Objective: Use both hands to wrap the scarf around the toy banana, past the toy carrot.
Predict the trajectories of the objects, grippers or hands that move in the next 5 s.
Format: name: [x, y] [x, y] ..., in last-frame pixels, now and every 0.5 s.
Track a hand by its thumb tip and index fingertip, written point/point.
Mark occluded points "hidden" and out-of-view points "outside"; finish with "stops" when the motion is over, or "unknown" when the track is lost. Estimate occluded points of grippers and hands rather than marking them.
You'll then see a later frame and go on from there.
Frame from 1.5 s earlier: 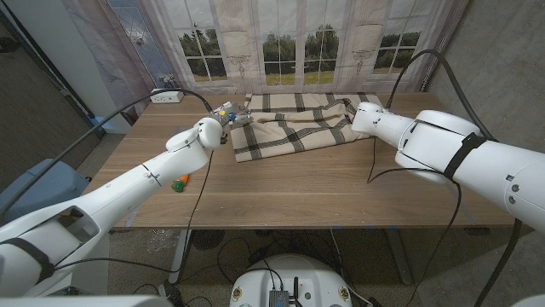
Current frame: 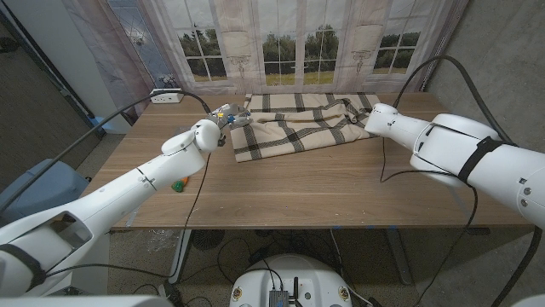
beige plaid scarf: [300, 124] [300, 124] [300, 124] [299, 123] [298, 123] [294, 122] [290, 121] [287, 120] [283, 120] [279, 120] [277, 120]
left robot hand: [252, 120]/[249, 111] [252, 121]/[249, 113] [254, 124]/[250, 117] [255, 130]/[252, 122] [258, 134]/[253, 125] [258, 136]/[253, 128] stops
right robot hand: [359, 118]/[370, 111] [354, 119]/[365, 112] [353, 119]/[360, 112] [351, 114]/[357, 109] [347, 105]/[351, 101] [334, 95]/[338, 90] [320, 84]/[322, 78] [303, 83]/[303, 76] [284, 84]/[284, 77] [271, 85]/[270, 79] [259, 88]/[256, 82]

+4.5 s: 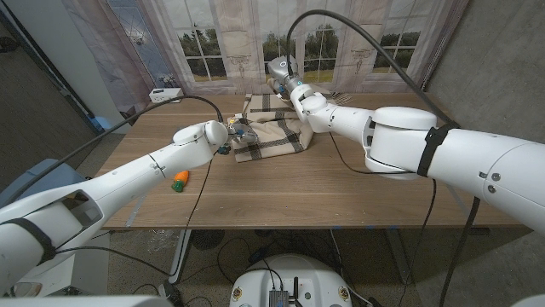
beige plaid scarf: [279, 120] [277, 120] [273, 120] [270, 122] [268, 124] stops
left robot hand: [257, 139]/[252, 130] [257, 139]/[252, 130] [257, 139]/[251, 130] [256, 139]/[251, 130] [256, 140]/[251, 130] [256, 138]/[251, 128] [256, 130]/[250, 121] [257, 117]/[247, 111] [258, 107]/[251, 103] [255, 101]/[248, 99] [250, 99]/[244, 97]
right robot hand: [271, 85]/[270, 79] [259, 88]/[256, 82] [247, 91]/[244, 84] [237, 93]/[234, 83] [228, 93]/[227, 79] [224, 93]/[226, 76] [230, 87]/[234, 71] [239, 73]/[244, 63] [256, 67]/[260, 58] [277, 65]/[280, 58] [292, 65]/[299, 61]

